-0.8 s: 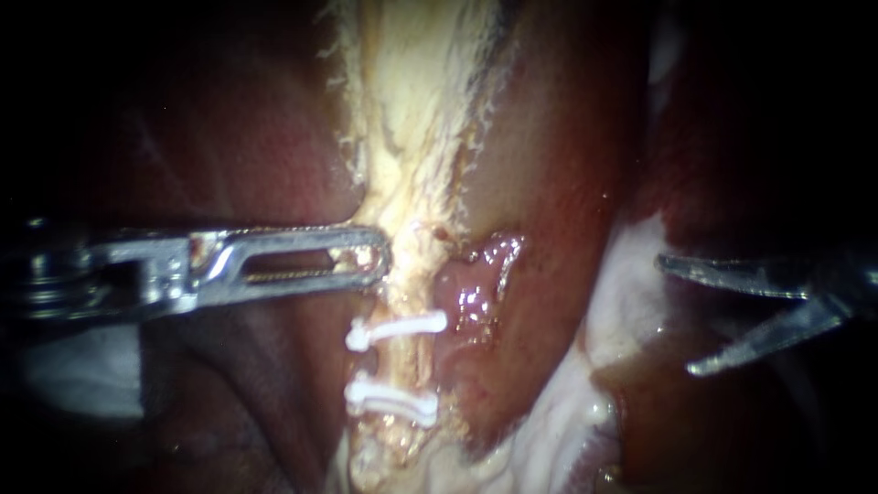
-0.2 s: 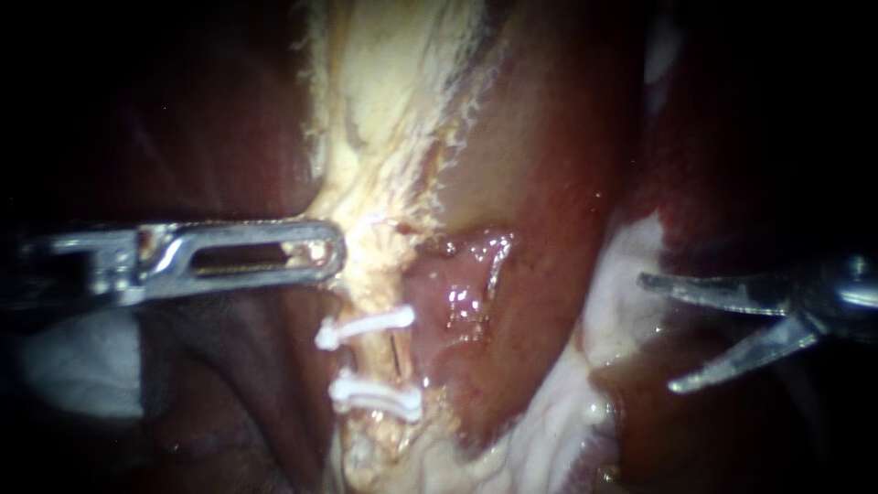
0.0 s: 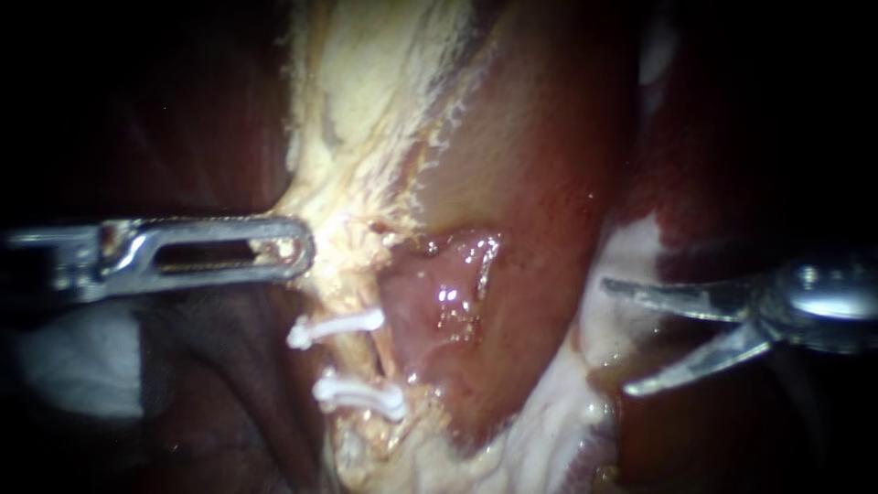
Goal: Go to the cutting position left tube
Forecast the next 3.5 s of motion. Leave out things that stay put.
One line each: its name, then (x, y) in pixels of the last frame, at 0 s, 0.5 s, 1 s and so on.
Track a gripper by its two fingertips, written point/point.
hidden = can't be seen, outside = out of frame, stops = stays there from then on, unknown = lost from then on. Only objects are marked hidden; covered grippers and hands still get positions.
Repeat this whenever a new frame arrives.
tissue tube with white clips: (348, 354) (329, 364) (329, 364) (329, 367) (329, 370) (328, 373) stops
left gripper: (314, 246)/(307, 252) (292, 257)/(285, 262) (292, 259)/(285, 265) (294, 263)/(287, 269) stops
right gripper: (602, 284)/(624, 390) (413, 336)/(424, 423) (346, 365)/(354, 442) (329, 362)/(336, 438) (313, 359)/(318, 434) (298, 359)/(302, 435) (275, 366)/(280, 445) (253, 367)/(260, 440)

